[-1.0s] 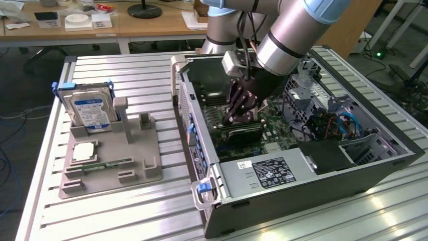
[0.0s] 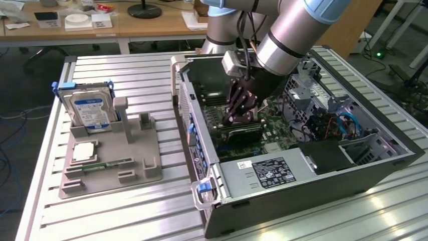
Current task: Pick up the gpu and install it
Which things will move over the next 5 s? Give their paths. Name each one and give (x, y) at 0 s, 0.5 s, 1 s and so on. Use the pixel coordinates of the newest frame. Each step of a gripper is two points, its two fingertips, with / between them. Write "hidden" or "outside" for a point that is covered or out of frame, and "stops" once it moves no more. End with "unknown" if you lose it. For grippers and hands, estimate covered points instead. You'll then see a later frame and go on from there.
gripper: (226, 124)/(226, 124) (226, 124)/(226, 124) (228, 124)/(228, 124) (231, 124)/(231, 125) (234, 124)/(234, 124) (237, 124)/(238, 124) (240, 124)/(240, 124) (236, 125)/(236, 125) (232, 125)/(232, 125) stops

